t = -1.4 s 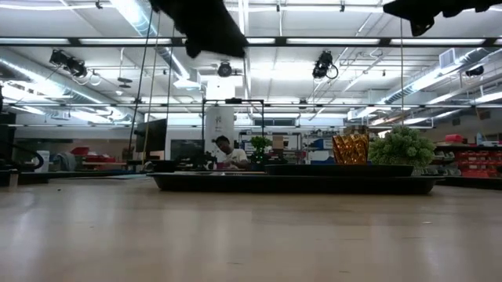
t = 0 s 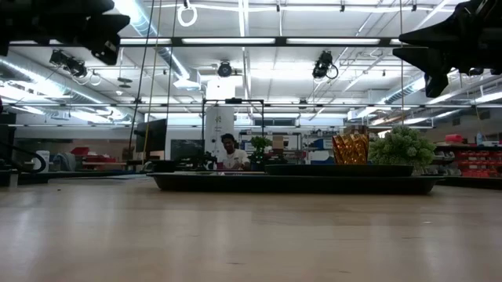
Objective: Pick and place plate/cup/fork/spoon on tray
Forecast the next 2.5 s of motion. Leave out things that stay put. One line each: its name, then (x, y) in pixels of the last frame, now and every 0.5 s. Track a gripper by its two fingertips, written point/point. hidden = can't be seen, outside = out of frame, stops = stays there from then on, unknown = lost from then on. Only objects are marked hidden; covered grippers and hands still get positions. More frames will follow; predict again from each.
robot's left gripper: (128, 19)/(114, 5) (115, 39)/(100, 27) (110, 35)/(94, 20) stops

